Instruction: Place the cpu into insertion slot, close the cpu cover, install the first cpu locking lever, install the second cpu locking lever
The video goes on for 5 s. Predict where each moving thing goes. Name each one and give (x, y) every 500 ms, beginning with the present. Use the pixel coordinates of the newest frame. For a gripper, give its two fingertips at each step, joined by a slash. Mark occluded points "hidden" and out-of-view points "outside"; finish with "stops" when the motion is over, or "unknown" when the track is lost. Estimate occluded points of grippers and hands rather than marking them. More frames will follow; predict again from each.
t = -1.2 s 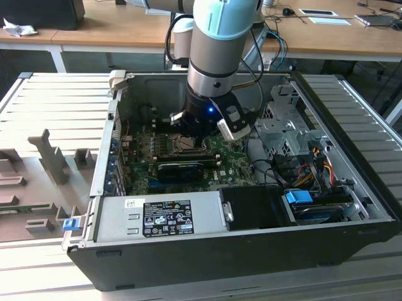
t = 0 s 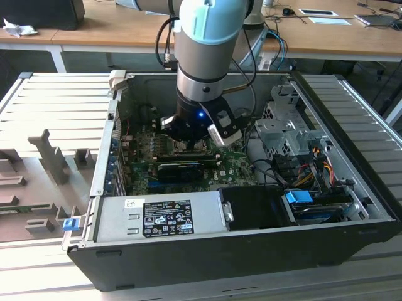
gripper: (193, 155)/(193, 155) (191, 151)/(190, 151) (187, 153)/(187, 153) (186, 155)/(186, 155) (185, 156)/(185, 156) (185, 156)/(185, 156) (185, 156)/(185, 156) (182, 156)/(182, 156) (179, 158)/(178, 158) stops

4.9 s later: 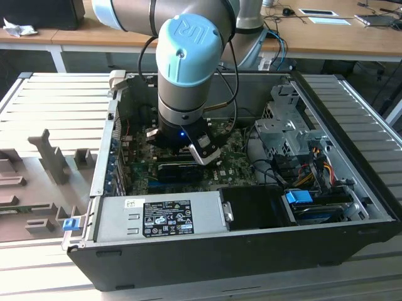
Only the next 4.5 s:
gripper: (178, 159)/(178, 159) (178, 159)/(178, 159) (179, 160)/(178, 160) (179, 161)/(179, 161) (179, 162)/(178, 162) (177, 163)/(177, 163) (177, 163)/(176, 163) (176, 160)/(176, 160) (174, 158)/(174, 158) (174, 152)/(174, 152)

